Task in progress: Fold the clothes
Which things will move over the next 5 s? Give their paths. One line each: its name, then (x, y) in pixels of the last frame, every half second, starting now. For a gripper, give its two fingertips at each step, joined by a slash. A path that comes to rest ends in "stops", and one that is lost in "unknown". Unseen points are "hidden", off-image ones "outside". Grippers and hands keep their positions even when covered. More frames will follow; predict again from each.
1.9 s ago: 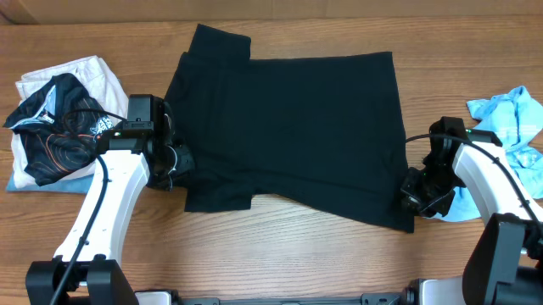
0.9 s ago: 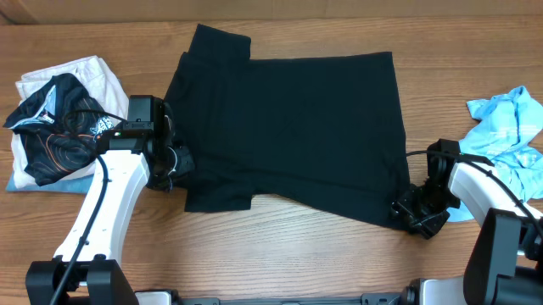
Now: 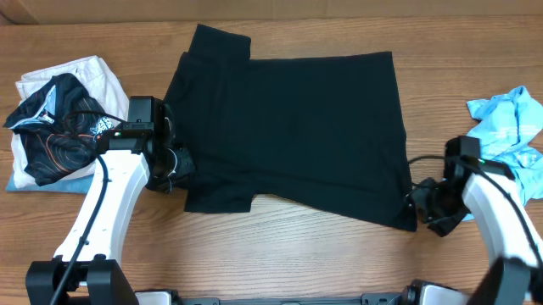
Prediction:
black T-shirt: (285, 129) (285, 129) (285, 129) (284, 126) (282, 123) (279, 117) (282, 109) stops
robot's left gripper: (185, 174)/(186, 173) (185, 174)/(186, 173) (185, 176)/(186, 175) (185, 178)/(186, 177) (180, 189)/(180, 189) (166, 172)/(166, 172) (170, 128)/(170, 128) (173, 115)/(174, 114) (177, 114)/(180, 112) (177, 116)/(181, 114) (177, 129)/(183, 126)
robot's right gripper: (409, 209)/(429, 227) (405, 216)/(421, 233) (399, 221)/(412, 238) (405, 227)/(406, 227) (417, 216)/(417, 216) (434, 178)/(434, 178) (425, 142)/(425, 142) (415, 115)/(415, 115) (404, 114)/(405, 114) (404, 112)/(404, 112) (397, 122)/(418, 132)

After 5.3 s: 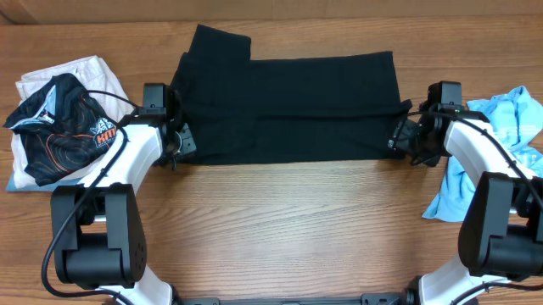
black T-shirt: (283, 106) (287, 117) (291, 130) (291, 139) (290, 140) (287, 142) (277, 149) (266, 157) (260, 161) stops
robot's left gripper: (174, 153)/(185, 149) (176, 164)/(187, 161) (173, 210)/(186, 206) (171, 228)/(180, 225) (157, 193)/(187, 181) (166, 204)/(166, 204) (140, 226)/(151, 222) (137, 187)/(169, 170) (150, 94)/(186, 85) (167, 92)/(195, 86) (183, 96)/(183, 96)
robot's right gripper: (391, 144)/(414, 155) (406, 159)/(410, 161) (407, 196)/(418, 201) (401, 203)/(413, 210) (400, 201)/(413, 207) (400, 200)/(413, 207) (401, 201)/(413, 207) (403, 160)/(415, 166) (378, 117)/(399, 123) stops

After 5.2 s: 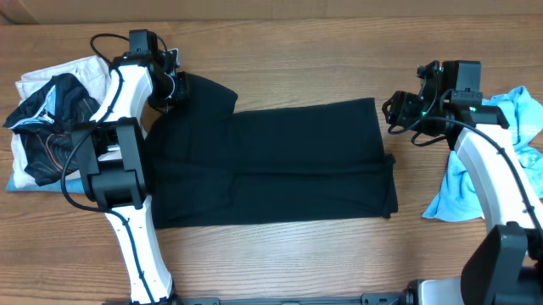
black T-shirt: (260, 161) (262, 160) (262, 161) (262, 161) (264, 170) (266, 180) (268, 186) (269, 187) (270, 188) (284, 184) (301, 179)
robot's left gripper: (189, 97)/(189, 97) (189, 84)/(189, 84) (187, 90)/(188, 90) (187, 94)/(187, 94) (169, 103)/(169, 103) (153, 145)/(153, 145) (156, 177)/(156, 177) (154, 203)/(162, 201) (151, 199)/(165, 196) (155, 196)/(170, 193) (155, 197)/(170, 193)
robot's right gripper: (383, 108)/(405, 114) (372, 103)/(391, 107) (359, 99)/(369, 100) (373, 104)/(373, 104) (388, 106)/(388, 106) (399, 152)/(399, 152) (406, 169)/(406, 169) (408, 180)/(410, 181) (403, 174)/(415, 178) (385, 176)/(404, 183) (384, 186)/(386, 187)

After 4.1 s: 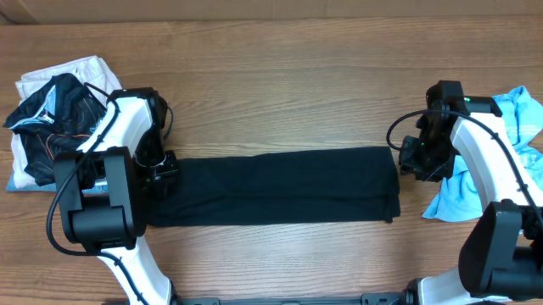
black T-shirt: (271, 188) (287, 183) (304, 178) (321, 174) (294, 179) (287, 180) (287, 180) (287, 180) (277, 175) (255, 164) (224, 144)
robot's left gripper: (151, 198)/(166, 195) (155, 196)/(170, 193) (155, 197)/(171, 193) (145, 166)/(185, 155) (147, 168)/(188, 156) (147, 168)/(188, 156) (149, 173)/(190, 161) (175, 184)/(213, 176) (210, 187)/(213, 187) (180, 148)/(180, 148) (166, 116)/(166, 116)
robot's right gripper: (401, 174)/(415, 178) (382, 179)/(403, 185) (384, 185)/(384, 185) (437, 147)/(438, 147) (352, 156)/(353, 156) (328, 165)/(339, 163) (326, 165)/(343, 161) (330, 162)/(349, 159) (330, 162)/(349, 158) (337, 155)/(357, 152) (353, 155)/(372, 155)

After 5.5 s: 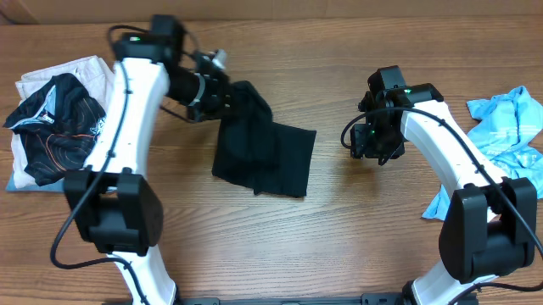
black T-shirt: (261, 147) (266, 153) (266, 155) (266, 153) (265, 154) (264, 157) (265, 163) (271, 158) stops
robot's left gripper: (245, 113)/(245, 113) (279, 131)/(284, 131) (297, 143)/(301, 143) (273, 126)/(290, 127) (223, 86)/(247, 85) (218, 119)/(241, 122) (205, 169)/(212, 171) (209, 147)/(221, 148) (227, 131)/(245, 132) (231, 139)/(249, 141) (236, 155)/(251, 156)
robot's right gripper: (352, 156)/(372, 156) (352, 156)/(372, 156) (352, 156)/(372, 156) (344, 159)/(362, 159) (301, 179)/(324, 174) (301, 185)/(310, 182) (322, 142)/(336, 138) (304, 165)/(322, 163) (296, 180)/(306, 179) (289, 175)/(295, 173) (295, 165)/(299, 163)

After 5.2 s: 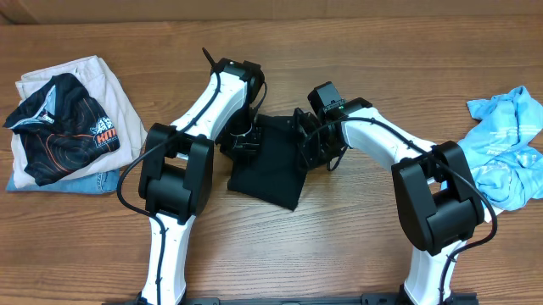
black T-shirt: (269, 160) (287, 159) (288, 159) (288, 158) (288, 159) (288, 160) (213, 133) (113, 112) (90, 114) (74, 117) (57, 121)
robot's left gripper: (236, 160)/(251, 161) (230, 160)/(243, 160) (250, 136)/(270, 136) (257, 123)/(278, 124) (257, 121)/(280, 123) (274, 127)/(275, 127) (202, 81)/(203, 81) (104, 73)/(105, 73) (13, 78)/(14, 78) (15, 95)/(17, 94) outside/(30, 87)
robot's right gripper: (301, 165)/(304, 165) (320, 165)/(325, 164) (320, 166)/(328, 163) (320, 166)/(328, 163) (320, 166)/(328, 163) (320, 168)/(332, 164) (337, 132)/(376, 125) (338, 139)/(378, 132) stops

